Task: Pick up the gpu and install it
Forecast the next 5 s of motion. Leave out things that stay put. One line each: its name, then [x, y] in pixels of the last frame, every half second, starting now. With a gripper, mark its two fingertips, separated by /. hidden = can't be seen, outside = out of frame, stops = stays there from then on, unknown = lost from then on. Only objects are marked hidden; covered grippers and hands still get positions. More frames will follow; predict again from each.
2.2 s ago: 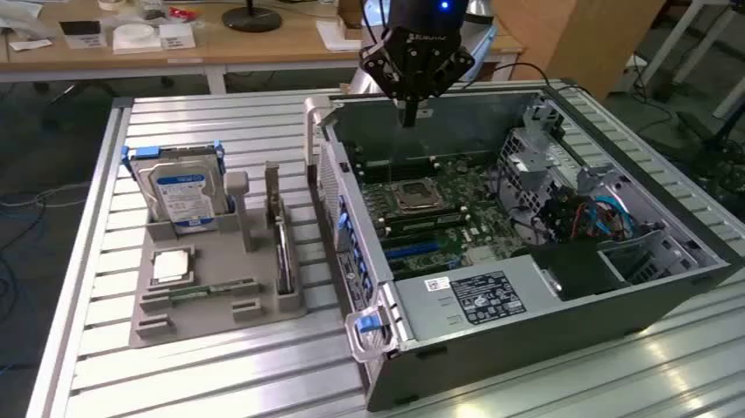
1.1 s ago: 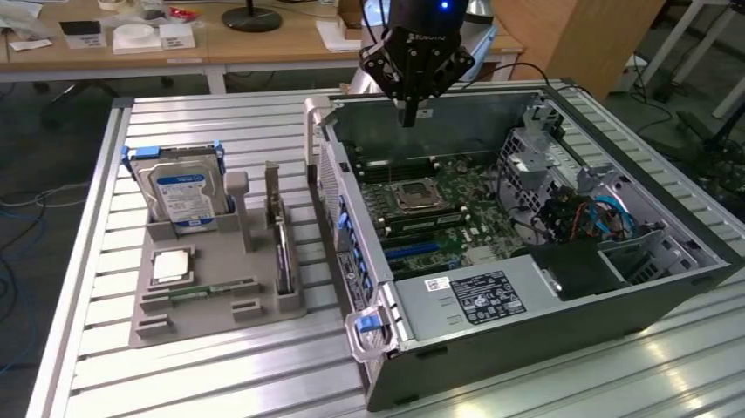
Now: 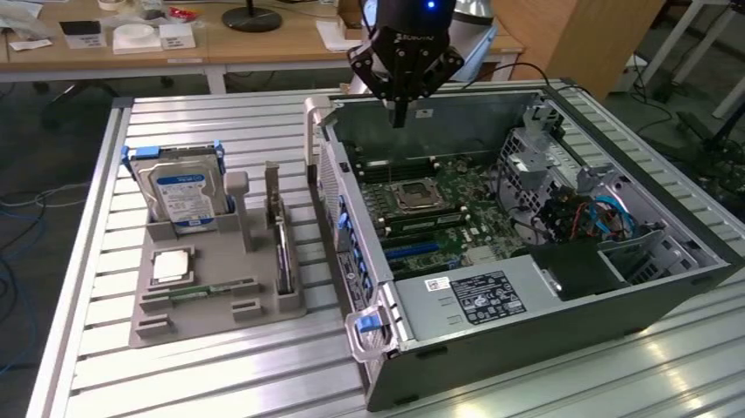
gripper: [395, 124]/[394, 124] [388, 124]/[388, 124] [383, 125]/[383, 125] [382, 125]/[382, 125] [381, 125]/[380, 125] [378, 125]/[378, 125] [376, 125]/[376, 125] [375, 126]/[374, 126] [373, 126]/[372, 126] [370, 126]/[370, 126] [367, 127]/[366, 127]

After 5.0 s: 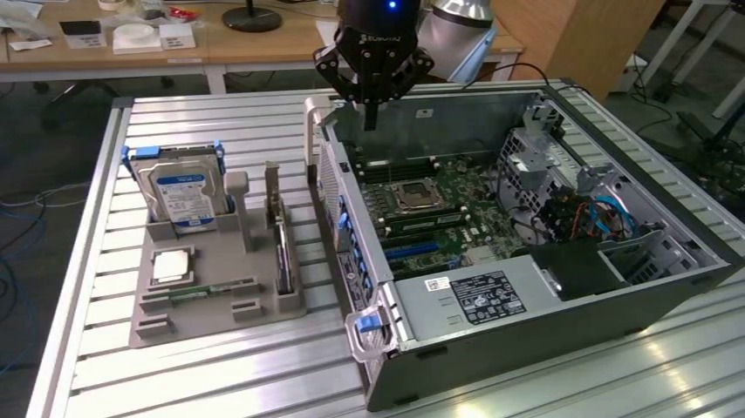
gripper: [367, 127]/[366, 127] [362, 127]/[361, 127] [352, 128]/[351, 128] [343, 129]/[342, 129] [335, 130]/[334, 130] [326, 131]/[326, 131] [319, 132]/[318, 132] [308, 133]/[308, 133] [299, 134]/[298, 134] [293, 135]/[293, 135] [287, 136]/[286, 136]

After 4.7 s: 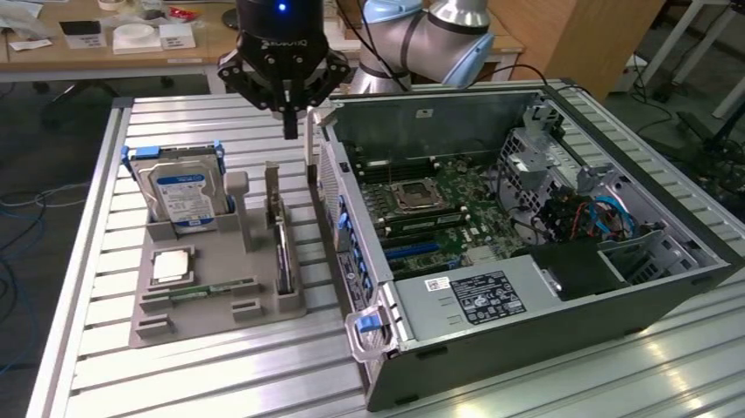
gripper: [290, 135]/[289, 135] [286, 136]/[285, 136] [285, 139]/[284, 139] [284, 143]/[283, 143] [284, 148]/[283, 148] [284, 154]/[284, 154] [284, 160]/[283, 160] [281, 163]/[280, 163] [278, 166]/[277, 166] [274, 169]/[274, 169] [273, 170]/[272, 170]

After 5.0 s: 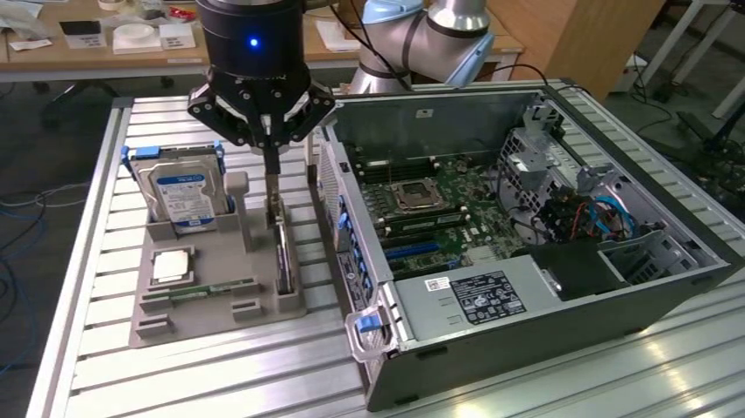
gripper: [273, 170]/[272, 170] [273, 172]/[272, 172] [273, 172]/[272, 172] [273, 172]/[272, 172] [273, 172]/[272, 172] [282, 171]/[263, 173] [290, 170]/[255, 172] [293, 169]/[252, 172] [293, 171]/[252, 174] stops

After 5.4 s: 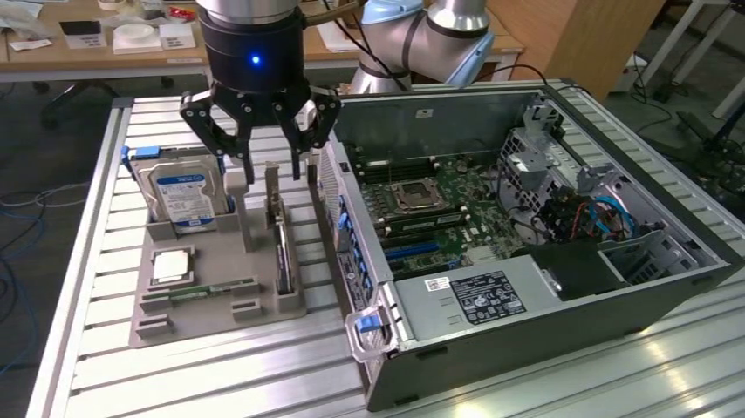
gripper: [294, 176]/[253, 180] [294, 182]/[254, 185] [294, 185]/[254, 188] [294, 185]/[254, 188] [294, 189]/[255, 193] [295, 195]/[256, 199] [295, 201]/[257, 204] [295, 205]/[257, 209] stops

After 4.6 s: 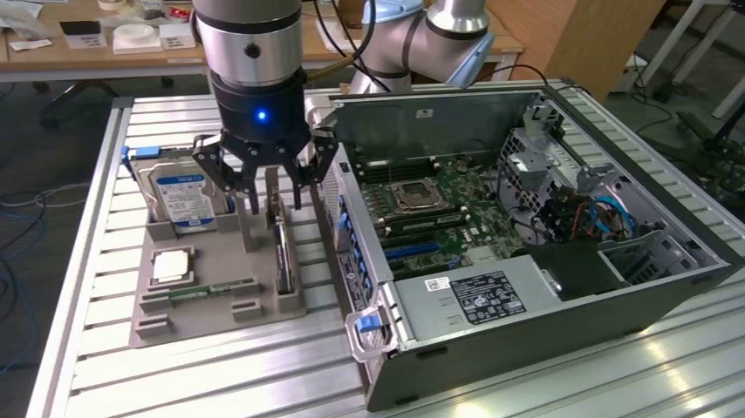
gripper: [295, 206]/[257, 209] [295, 207]/[258, 210] [295, 210]/[258, 214] [296, 213]/[259, 217] [296, 214]/[259, 218] [296, 214]/[259, 218] [296, 216]/[259, 220] [296, 216]/[259, 220] [296, 216]/[259, 220] [296, 219]/[260, 223] [296, 223]/[260, 227]

